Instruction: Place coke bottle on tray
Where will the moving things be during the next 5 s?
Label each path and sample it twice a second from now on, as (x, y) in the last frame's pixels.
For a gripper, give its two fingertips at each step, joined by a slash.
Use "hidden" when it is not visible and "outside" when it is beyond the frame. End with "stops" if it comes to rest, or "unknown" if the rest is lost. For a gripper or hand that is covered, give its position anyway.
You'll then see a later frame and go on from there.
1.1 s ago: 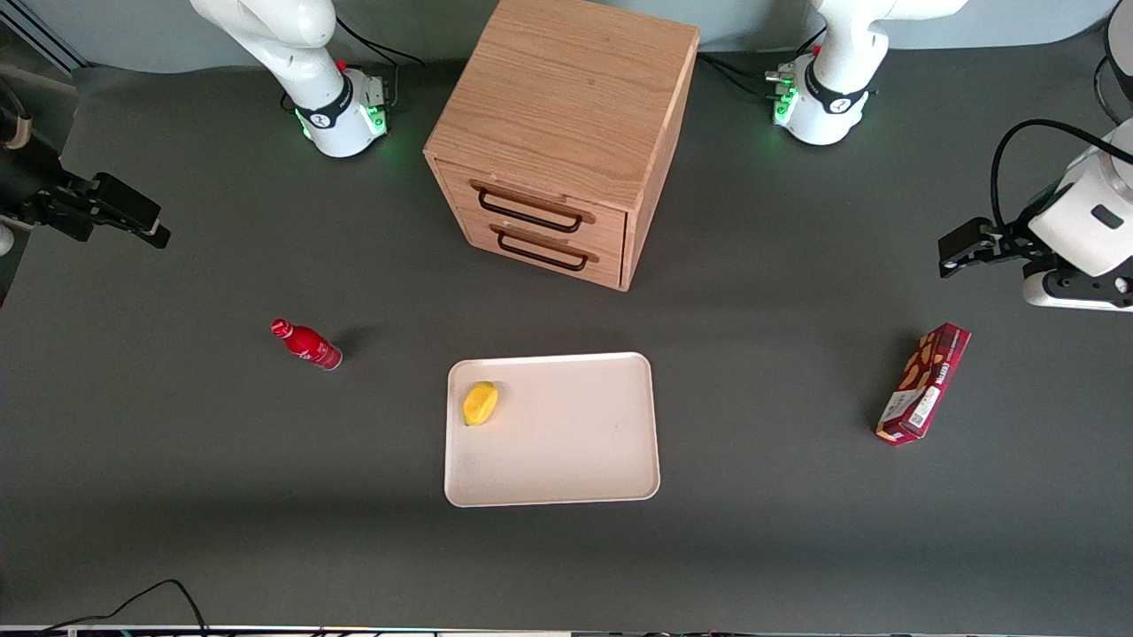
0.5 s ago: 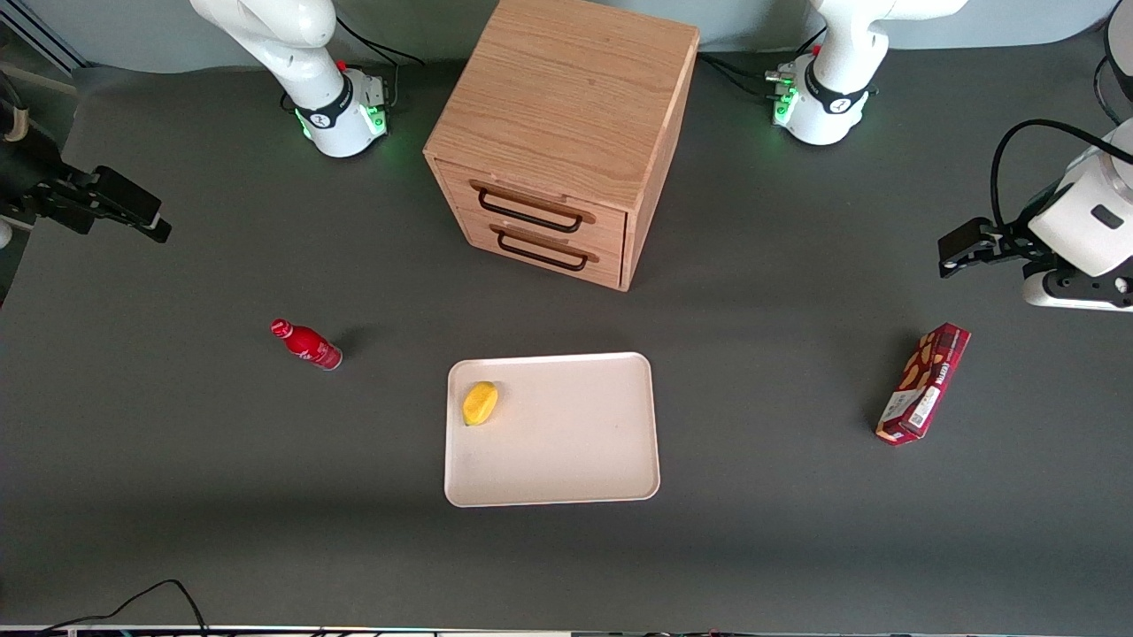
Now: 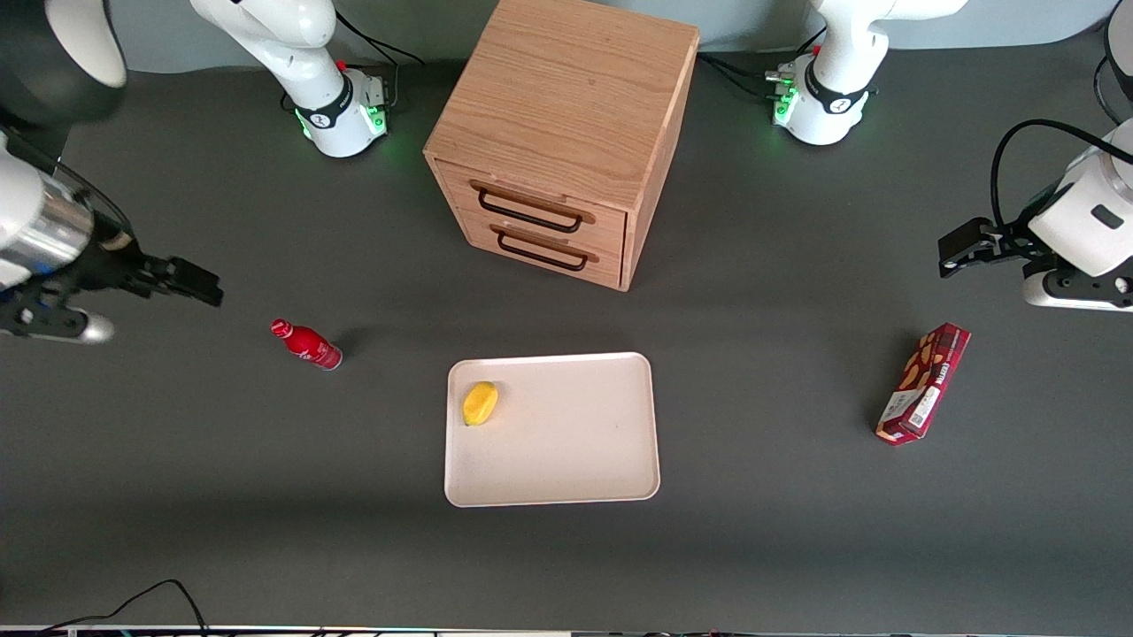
red coke bottle: (308, 345) (308, 345) (308, 345) (309, 345) (312, 345) (323, 350) (362, 365) (404, 387) (452, 441) (467, 453) (468, 453)
gripper: (155, 292)/(219, 300) (229, 336)/(282, 343) (251, 332)/(299, 339) (265, 333)/(308, 340) (283, 336)/(299, 339) (285, 341)/(301, 343) (261, 339)/(281, 339) (375, 367)/(396, 367) (429, 428)/(448, 429) (443, 442)/(461, 444) (444, 442)/(461, 444)

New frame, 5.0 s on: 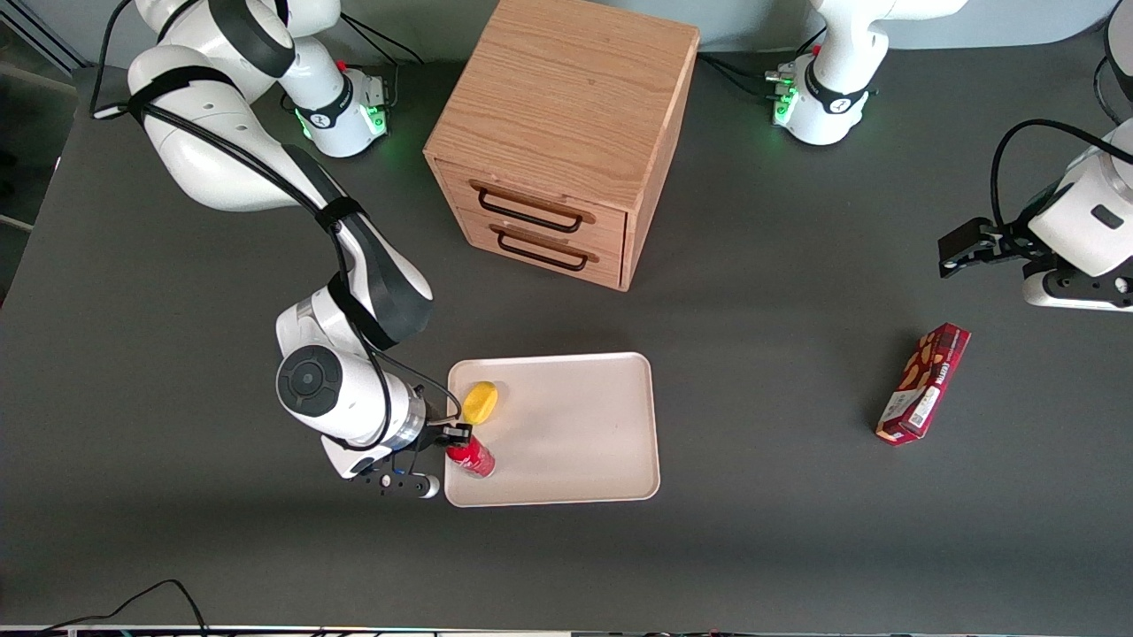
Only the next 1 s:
gripper: (444, 442)/(461, 444) (406, 456)/(455, 460) (259, 307)/(335, 312)

